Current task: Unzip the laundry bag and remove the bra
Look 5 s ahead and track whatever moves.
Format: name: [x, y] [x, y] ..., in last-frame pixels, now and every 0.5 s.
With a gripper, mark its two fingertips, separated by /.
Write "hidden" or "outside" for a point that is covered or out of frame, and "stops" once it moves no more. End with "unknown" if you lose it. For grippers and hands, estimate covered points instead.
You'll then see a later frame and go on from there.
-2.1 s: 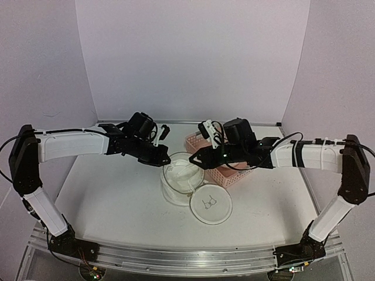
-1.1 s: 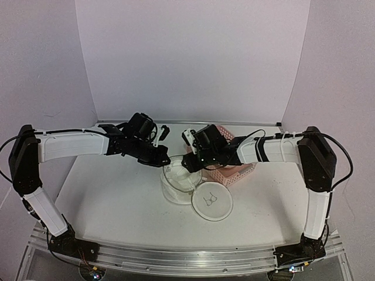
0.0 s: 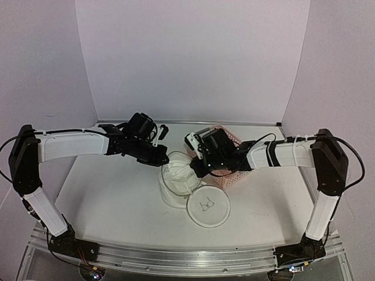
white mesh laundry bag: [193, 191] [188, 203] [185, 205] [186, 203] [191, 197] [198, 182] [201, 180] [200, 181] [195, 185] [187, 203] [182, 202]
white bra: [180, 176] [182, 183] [184, 184] [181, 183] [181, 179] [186, 162] [189, 156] [187, 155] [193, 137] [209, 119] [203, 123]
robot's left gripper: [168, 162]/[168, 162] [166, 161]/[167, 161] [167, 162]/[167, 162] [167, 162]/[167, 162] [168, 163]/[168, 163] [168, 163]/[168, 163] [166, 167]/[166, 167] [164, 166]/[165, 166] [160, 169]/[160, 169] [155, 170]/[155, 170] [150, 169]/[150, 169]
robot's right gripper: [191, 166]/[192, 166] [193, 181]/[193, 181] [190, 194]/[191, 192] [186, 188]/[186, 186] [186, 174]/[187, 173] [189, 150]/[189, 149] [208, 137]/[209, 137] [208, 141]/[209, 141] [208, 115]/[209, 115] [218, 91]/[218, 92] [219, 94]/[219, 94]

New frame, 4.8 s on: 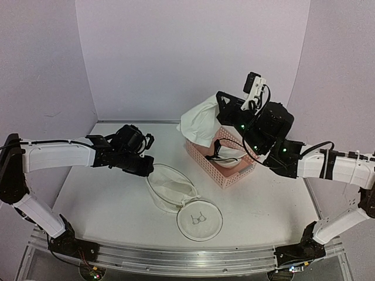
white mesh laundry bag: [183, 203] [181, 201] [180, 201] [180, 201] [180, 201] [180, 201] [180, 200] [177, 198] [173, 197] stops
white bra: [200, 122] [209, 125] [210, 139] [215, 147] [221, 154] [223, 155] stops
robot's left gripper: [152, 170]/[152, 170] [149, 167]/[149, 167] [148, 168]/[148, 168] [149, 168]/[149, 168] [149, 168]/[149, 168] [149, 168]/[150, 168] [151, 167]/[151, 167] [149, 162]/[149, 162] [146, 164]/[146, 164] [142, 166]/[143, 166] [142, 166]/[142, 166]
robot's right gripper: [219, 94]/[220, 94] [218, 97]/[218, 97] [217, 111]/[217, 111] [233, 149]/[233, 149] [235, 142]/[241, 145] [229, 140]/[238, 142] [233, 155]/[242, 156] [211, 195]/[219, 189] [189, 193]/[196, 184] [186, 199]/[192, 192] [187, 204]/[191, 199]

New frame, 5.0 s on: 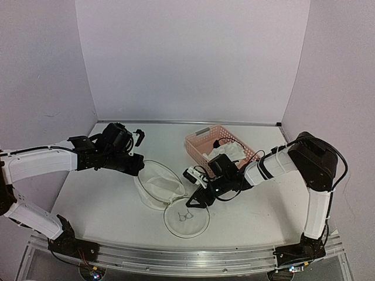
white mesh laundry bag: [172, 199] [169, 197] [166, 196] [163, 194] [157, 182] [152, 178] [153, 180] [153, 182] [155, 178] [158, 174] [159, 173]
robot's left gripper: [142, 166]/[142, 166] [142, 166]/[142, 166] [131, 158]/[143, 161] [128, 153]/[141, 154] [130, 182]/[141, 181] [134, 189]/[144, 185] [138, 183]/[142, 181] [141, 177]/[142, 177] [145, 172]/[145, 172] [147, 168]/[148, 167] [148, 167]/[148, 166]
robot's right gripper: [187, 205]/[191, 200] [191, 206]/[192, 206] [191, 204]/[191, 203] [183, 194]/[183, 194] [171, 174]/[171, 174] [165, 164]/[165, 164] [169, 172]/[169, 173] [176, 174]/[177, 179] [185, 177]/[187, 173] [179, 201]/[184, 182] [169, 207]/[174, 188]

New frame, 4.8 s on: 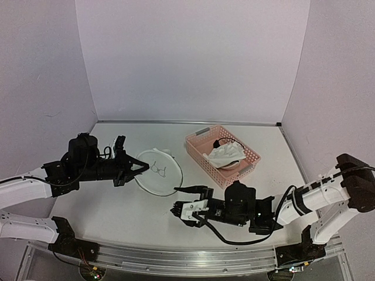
white mesh laundry bag: [159, 173] [160, 174] [161, 176] [162, 177] [165, 191] [167, 204] [170, 218] [166, 216] [161, 218] [162, 206] [162, 198]
robot's left gripper: [148, 167]/[148, 166] [149, 167]/[149, 167] [150, 167]/[151, 166] [135, 165]/[140, 159] [128, 168]/[133, 164] [134, 174]/[139, 171] [137, 181]/[145, 178] [135, 179]/[144, 177] [126, 171]/[135, 169] [128, 175]/[138, 174] [134, 185]/[143, 183]
robot's right gripper: [172, 209]/[176, 188] [162, 195]/[168, 178] [165, 183]/[165, 182] [171, 176]/[172, 176] [177, 172]/[177, 171] [185, 203]/[185, 202] [184, 215]/[184, 214] [175, 202]/[175, 202] [167, 207]/[168, 207] [168, 198]/[169, 198] [171, 189]/[172, 190]

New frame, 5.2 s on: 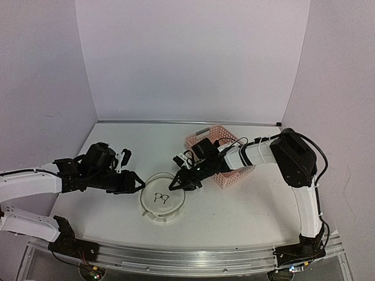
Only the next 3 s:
robot's left gripper: [134, 186]/[144, 185] [132, 182]/[142, 181] [128, 173]/[139, 172] [120, 146]/[140, 145] [113, 131]/[135, 131] [106, 127]/[128, 129] [98, 118]/[118, 121]
robot's right gripper: [170, 189]/[174, 190] [175, 182]/[181, 184] [181, 167]/[188, 168] [215, 140]/[227, 142] [238, 138]/[256, 142] [264, 127]/[282, 132] [261, 130]/[279, 135]

